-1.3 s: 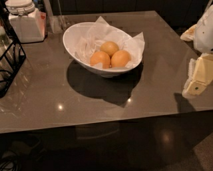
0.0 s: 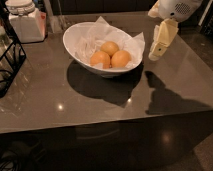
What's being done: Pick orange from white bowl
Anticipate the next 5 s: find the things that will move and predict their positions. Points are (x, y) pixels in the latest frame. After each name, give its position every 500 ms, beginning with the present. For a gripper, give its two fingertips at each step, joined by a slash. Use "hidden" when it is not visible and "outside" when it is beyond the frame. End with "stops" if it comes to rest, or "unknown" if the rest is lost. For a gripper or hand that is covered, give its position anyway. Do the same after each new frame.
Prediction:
robot gripper: (152, 58)/(149, 14) (148, 56)/(147, 13) (139, 52)/(141, 16) (134, 53)/(136, 22) (130, 53)/(132, 29) (125, 54)/(128, 35) (122, 57)/(125, 40) (119, 60)/(123, 45) (117, 62)/(122, 47) (117, 63)/(122, 48) (115, 64)/(121, 49)

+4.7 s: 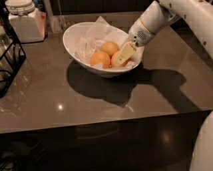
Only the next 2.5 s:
orange: (121, 59) (121, 59) (121, 59) (121, 59) (123, 59) (124, 51)
robot gripper: (117, 64)/(122, 49) (115, 64)/(121, 49) (115, 65)/(121, 50) (116, 65)/(122, 51) (118, 65)/(123, 51) (120, 58)/(123, 42)

